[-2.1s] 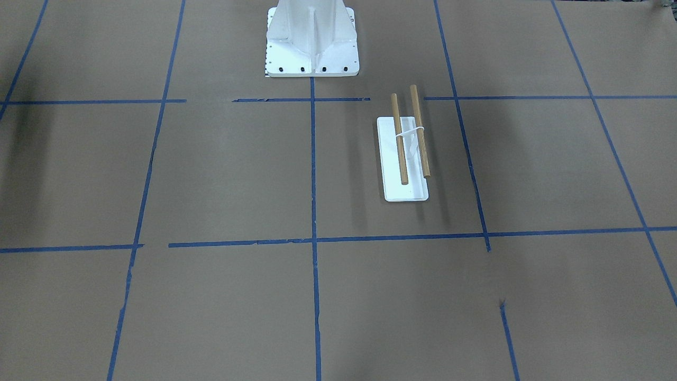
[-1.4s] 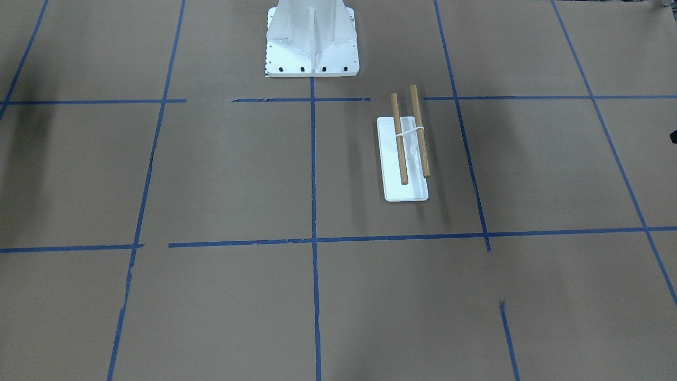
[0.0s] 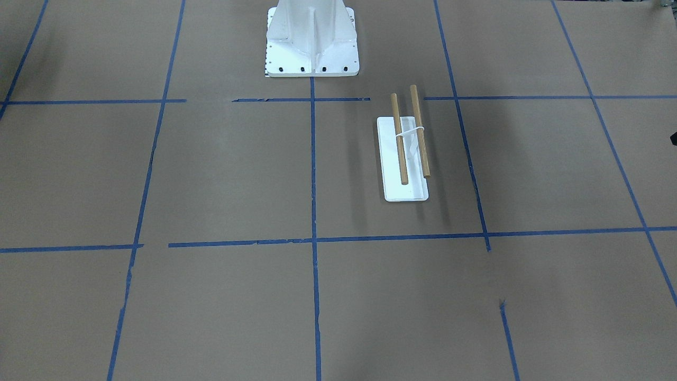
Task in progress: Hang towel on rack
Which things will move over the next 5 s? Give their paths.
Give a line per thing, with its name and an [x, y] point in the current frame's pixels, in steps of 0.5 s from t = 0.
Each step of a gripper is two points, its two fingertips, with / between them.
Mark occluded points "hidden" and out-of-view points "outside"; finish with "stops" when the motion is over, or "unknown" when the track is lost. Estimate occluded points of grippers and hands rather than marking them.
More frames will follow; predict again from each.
purple towel: hidden hidden hidden [44, 157] [103, 151] [200, 141] [297, 131] [320, 130] [323, 131] [338, 139] [383, 165]
robot's left gripper: outside/[675, 143] outside/[675, 143] outside/[675, 146] [665, 168]/[626, 157] [544, 169]/[513, 162] [438, 143]/[410, 145] [399, 132]/[374, 135] [381, 124]/[356, 128] [372, 123]/[352, 127] [360, 127]/[360, 127] [371, 130]/[370, 130]
robot's right gripper: outside outside outside outside [137, 127]/[136, 127] [262, 108]/[261, 108] [307, 105]/[306, 105] [314, 109]/[313, 108] [316, 109]/[316, 109] [315, 104]/[314, 104] [292, 105]/[274, 101]

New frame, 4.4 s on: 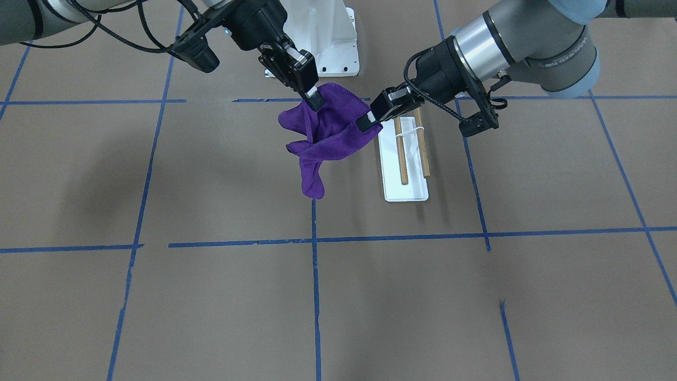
purple towel: [326, 131] [375, 162] [390, 156] [399, 145] [408, 135] [413, 141] [412, 145] [403, 146] stops
robot's left gripper: [360, 127]/[358, 127] [367, 130]/[367, 130] [374, 111]/[374, 111] [407, 95]/[406, 95] [446, 119]/[445, 119] [464, 150]/[463, 150] [476, 164]/[472, 165] [517, 170]/[496, 167] [636, 184]/[596, 172] outside outside
robot's right gripper: [318, 105]/[317, 105] [296, 104]/[282, 100] [287, 106]/[259, 100] [278, 112]/[251, 105] [274, 116]/[247, 109] [259, 128]/[232, 120] [254, 130]/[228, 122] [216, 149]/[188, 139] [86, 170]/[43, 166] outside outside

